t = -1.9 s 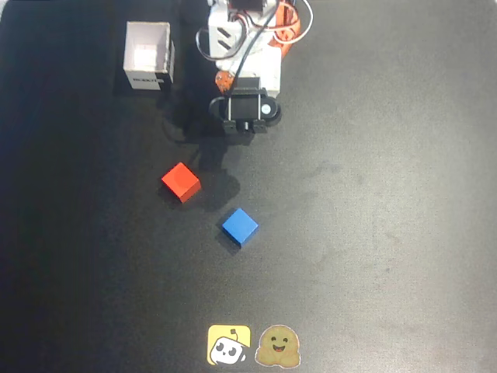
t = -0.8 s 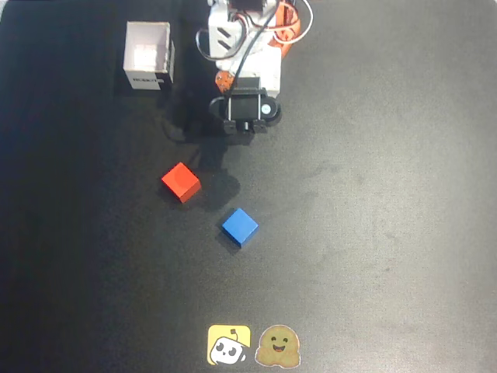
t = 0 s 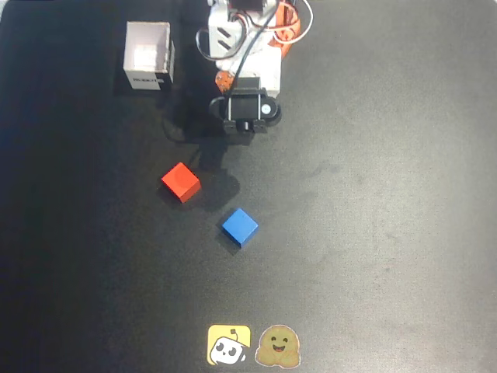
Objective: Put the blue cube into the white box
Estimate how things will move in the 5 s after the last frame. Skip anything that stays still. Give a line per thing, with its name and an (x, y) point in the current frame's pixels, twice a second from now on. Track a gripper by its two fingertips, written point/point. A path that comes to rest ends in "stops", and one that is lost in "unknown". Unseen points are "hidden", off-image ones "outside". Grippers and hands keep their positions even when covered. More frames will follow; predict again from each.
blue cube: (240, 228) (240, 228) (240, 228) (240, 228) (240, 228) (240, 228) (240, 228) (240, 228) (240, 228) (237, 226) (220, 217)
orange and white gripper: (242, 124)/(251, 124) (242, 124)/(251, 124) (245, 128)/(254, 129) (232, 181)/(242, 180) (231, 228)/(242, 218) (231, 241)/(247, 223) (228, 245)/(252, 217) (228, 249)/(256, 214) (227, 255)/(256, 219) (223, 255)/(250, 217) (206, 240)/(232, 208)

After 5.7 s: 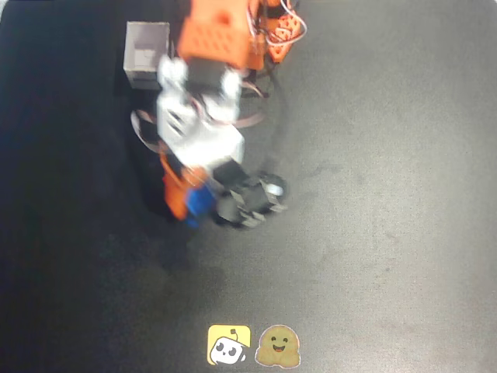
blue cube: (197, 204) (178, 146) (159, 88) (141, 30) (142, 38) (144, 46) (148, 54) (148, 54) hidden (148, 54) (148, 54)
orange and white gripper: (182, 218)/(207, 195) (166, 153)/(188, 145) (149, 88)/(169, 94) (132, 23)/(151, 44) (133, 30)/(152, 50) (135, 37)/(153, 58) (127, 31)/(151, 60) (139, 55)/(145, 63) (180, 114)/(188, 117) (240, 140)/(248, 141) (252, 134)/(260, 134)

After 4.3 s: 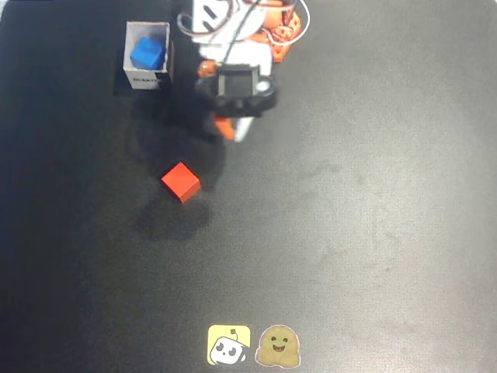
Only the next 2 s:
orange and white gripper: (231, 140)/(238, 141) (255, 140)/(262, 141) (248, 125)/(257, 125) stops

